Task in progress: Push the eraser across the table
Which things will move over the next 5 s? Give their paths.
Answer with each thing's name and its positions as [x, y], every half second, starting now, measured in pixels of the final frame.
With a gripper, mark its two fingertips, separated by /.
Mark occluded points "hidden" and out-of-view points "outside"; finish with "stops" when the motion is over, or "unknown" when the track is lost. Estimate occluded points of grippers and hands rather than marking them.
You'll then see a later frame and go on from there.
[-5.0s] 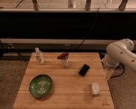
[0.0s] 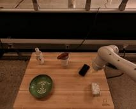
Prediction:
black eraser: [84, 70] [84, 70] [83, 70] [83, 70] [82, 69] [81, 69] [81, 69] [80, 69] [80, 69] [79, 69] [79, 68]
robot's right gripper: [90, 73]/[90, 72] [89, 73]/[89, 73] [88, 74]/[88, 73] [87, 74]/[87, 73] [88, 74]/[88, 73] [89, 74]/[89, 73] [90, 73]/[90, 72] [86, 73]/[86, 72] [85, 73]/[85, 72] [84, 73]/[83, 72] [82, 72]/[81, 72]

